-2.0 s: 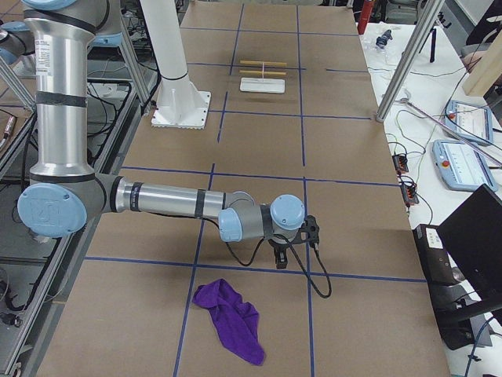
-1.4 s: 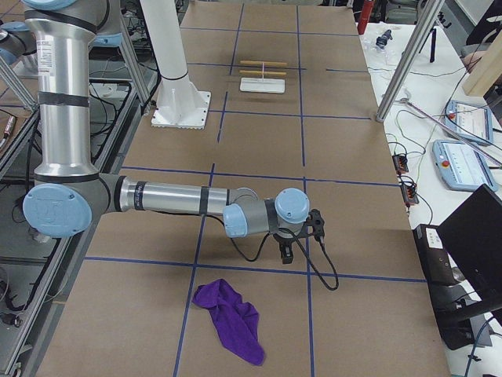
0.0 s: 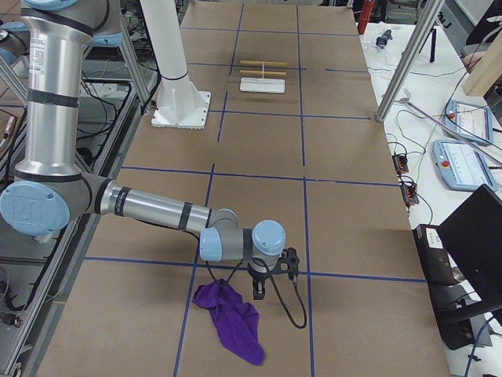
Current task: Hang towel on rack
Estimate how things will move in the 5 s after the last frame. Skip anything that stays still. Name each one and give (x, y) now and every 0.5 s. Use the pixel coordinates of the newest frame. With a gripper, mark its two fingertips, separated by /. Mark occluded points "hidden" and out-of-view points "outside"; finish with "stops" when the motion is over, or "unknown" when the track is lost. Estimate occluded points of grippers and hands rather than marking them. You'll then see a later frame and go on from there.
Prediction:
purple towel: (232, 320) (233, 319) (233, 319) (237, 308) (261, 236) (276, 171) (280, 114) (280, 91) (278, 80) stops
robot's left gripper: outside/(286, 0) outside/(286, 0) outside/(286, 0) outside/(286, 0) outside/(287, 0) outside (293, 22)/(292, 22) (288, 39)/(292, 36) (280, 49)/(289, 46) (282, 57)/(293, 55) (282, 64)/(293, 63)
robot's right gripper: (256, 268)/(257, 293) (241, 292)/(240, 314) (240, 299)/(239, 314) (253, 285)/(253, 286) (268, 209)/(268, 209) (287, 124)/(287, 124) (284, 76)/(283, 76) (276, 57)/(276, 58) (272, 49)/(272, 50) (268, 46)/(268, 47) (267, 47)/(267, 48)

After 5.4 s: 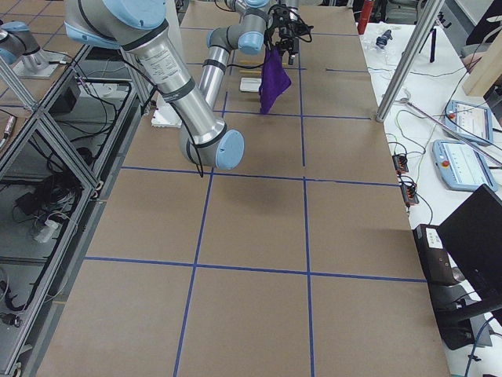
purple towel: (274, 80) (276, 81) (277, 83) (275, 86) (273, 83) (269, 65) (267, 53) (267, 61) (267, 69) (267, 74) (267, 74)
robot's left gripper: (280, 67)/(290, 66) (279, 67)/(289, 67) (278, 71)/(283, 71) (279, 70)/(279, 70) (275, 60)/(276, 60) (271, 46)/(271, 46) (273, 37)/(273, 37) (273, 42)/(274, 42) (273, 41)/(278, 42) (280, 32)/(280, 34) (292, 6)/(287, 11)
robot's right gripper: (269, 49)/(269, 49) (272, 50)/(272, 50) (273, 49)/(273, 49) (273, 52)/(274, 53) (274, 68)/(277, 84) (280, 81)/(282, 101) (287, 88)/(287, 107) (290, 90)/(290, 110) (298, 107)/(296, 126) (300, 157)/(300, 177) (300, 214)/(304, 238)

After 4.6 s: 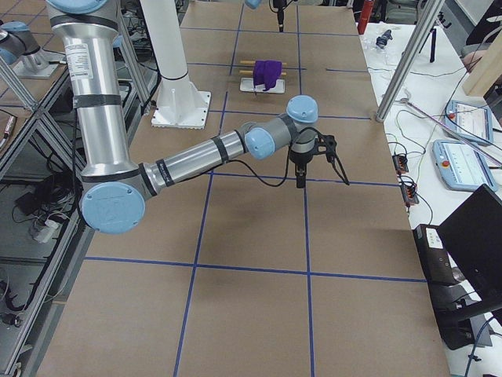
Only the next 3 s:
robot's left gripper: (281, 29)/(281, 32) (292, 3)/(287, 8) outside outside stops
robot's right gripper: (300, 165)/(300, 186) (299, 223)/(304, 248) (296, 245)/(301, 273) (294, 247)/(298, 276) stops

